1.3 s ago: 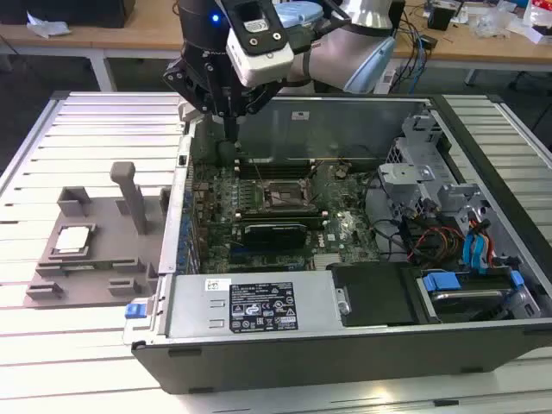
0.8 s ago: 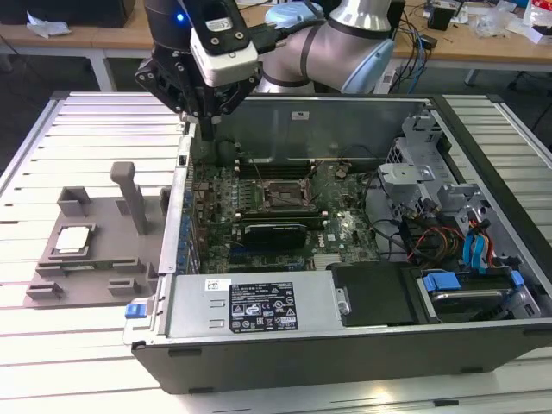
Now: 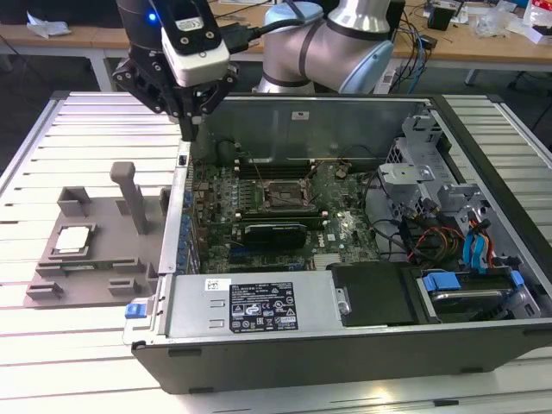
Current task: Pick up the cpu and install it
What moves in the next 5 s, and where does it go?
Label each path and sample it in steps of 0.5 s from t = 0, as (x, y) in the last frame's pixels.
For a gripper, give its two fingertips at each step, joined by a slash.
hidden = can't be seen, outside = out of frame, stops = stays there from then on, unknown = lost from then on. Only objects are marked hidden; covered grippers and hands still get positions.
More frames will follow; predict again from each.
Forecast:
gripper: (193, 139)/(192, 139) (185, 139)/(185, 139) (176, 139)/(176, 139) (166, 139)/(166, 139) (158, 139)/(158, 139) (147, 140)/(147, 140) (137, 140)/(136, 140) (130, 140)/(129, 140) (118, 140)/(117, 140) (107, 140)/(106, 140) (96, 140)/(95, 140)

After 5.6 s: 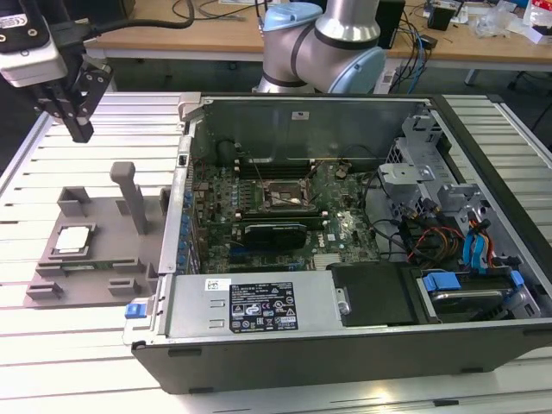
gripper: (88, 140)/(87, 140) (79, 140)/(79, 140) (68, 142)/(68, 142) (59, 141)/(58, 141) (48, 142)/(47, 142) (37, 142)/(36, 142) (27, 142)/(26, 142) (20, 142)/(20, 142) (20, 142)/(20, 142) (25, 143)/(15, 142) (37, 141)/(0, 141)

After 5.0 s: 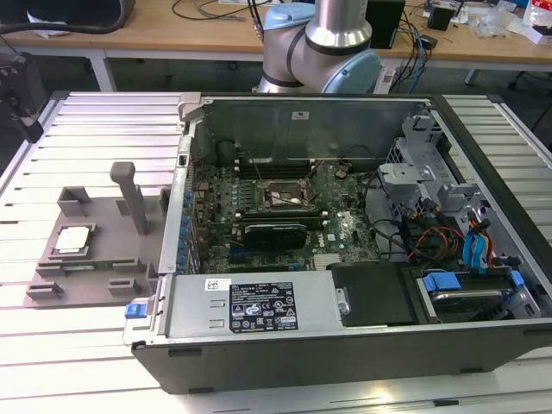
gripper: (37, 141)/(0, 141) (38, 144)/outside (38, 143)/outside (40, 147)/outside (42, 150)/(0, 150) (44, 153)/(2, 153) (46, 156)/(5, 156) (47, 159)/(6, 159) (49, 161)/(8, 161) (50, 163)/(10, 164) (51, 166)/(11, 166)

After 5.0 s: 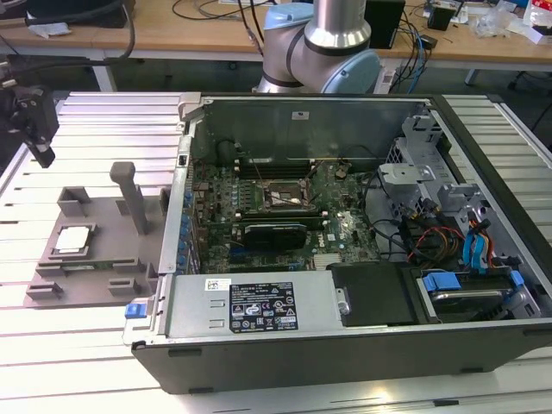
gripper: (51, 166)/(11, 166) (53, 169)/(13, 169) (55, 172)/(16, 172) (56, 175)/(18, 175) (58, 177)/(20, 177) (60, 180)/(21, 180) (61, 182)/(23, 182) (63, 185)/(25, 185) (64, 187)/(26, 187) (65, 190)/(28, 190) (67, 192)/(30, 193)

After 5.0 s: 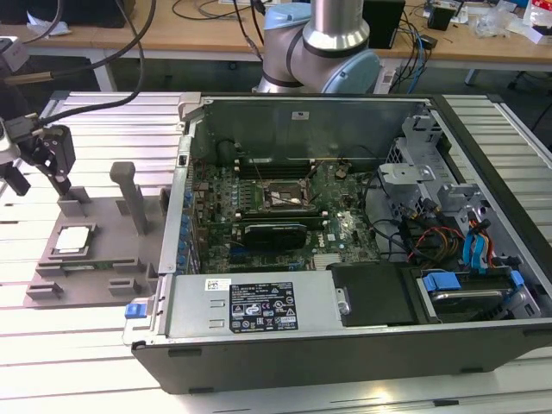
gripper: (67, 192)/(30, 193) (69, 195)/(32, 195) (70, 198)/(34, 198) (71, 200)/(36, 200) (73, 203)/(38, 203) (75, 205)/(40, 206) (76, 207)/(41, 207) (77, 209)/(42, 209) (79, 212)/(45, 213) (84, 222)/(51, 222) (86, 224)/(53, 224)

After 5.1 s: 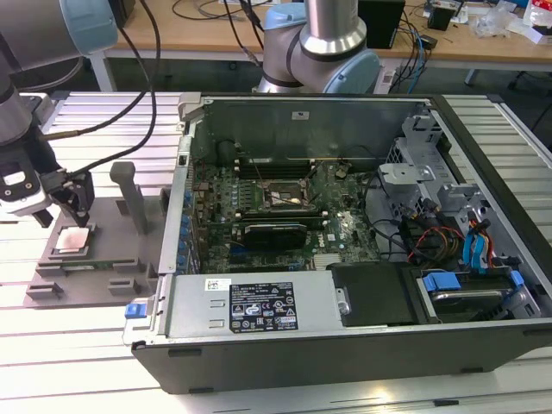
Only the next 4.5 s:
gripper: (86, 224)/(53, 225) (87, 226)/(54, 226) (88, 228)/(56, 228) (89, 230)/(57, 230) (90, 232)/(57, 233) (91, 234)/(58, 237) (92, 237)/(59, 240) stops

